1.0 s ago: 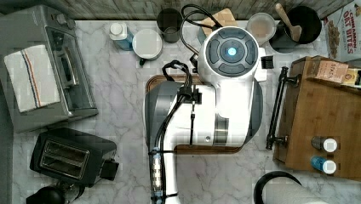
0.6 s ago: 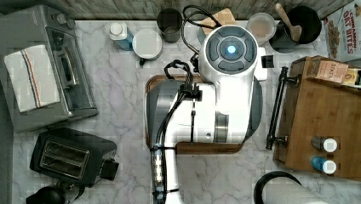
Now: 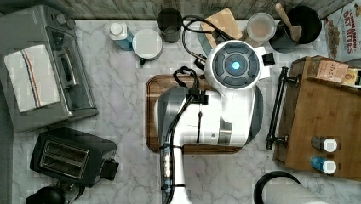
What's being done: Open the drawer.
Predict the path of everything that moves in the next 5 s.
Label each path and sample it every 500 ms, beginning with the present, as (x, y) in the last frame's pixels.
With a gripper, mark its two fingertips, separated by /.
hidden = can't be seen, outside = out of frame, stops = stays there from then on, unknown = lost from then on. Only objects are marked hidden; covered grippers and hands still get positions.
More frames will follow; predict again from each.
wooden drawer with black handle: (315, 117) (315, 117) (315, 117) (315, 117) (315, 117) (315, 117) (315, 117) (315, 117) (315, 117) (315, 117) (308, 115)
robot gripper: (211, 83)/(231, 81) (245, 91)/(261, 84) (283, 107)/(292, 94) (304, 115)/(307, 99) (297, 109)/(301, 94) (286, 106)/(290, 93) (281, 107)/(285, 95) (277, 109)/(281, 97) (276, 110)/(280, 99) (275, 110)/(279, 99) (268, 109)/(272, 97)

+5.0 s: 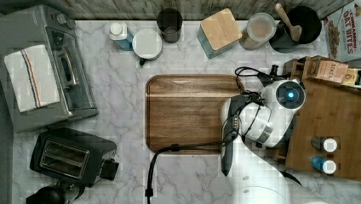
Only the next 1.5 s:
wooden drawer with black handle: (308, 115) (289, 111) (267, 107) (267, 107)
robot gripper: (268, 109)/(272, 97) (244, 102)/(249, 91) (217, 97)/(222, 87) (215, 97)/(220, 87)

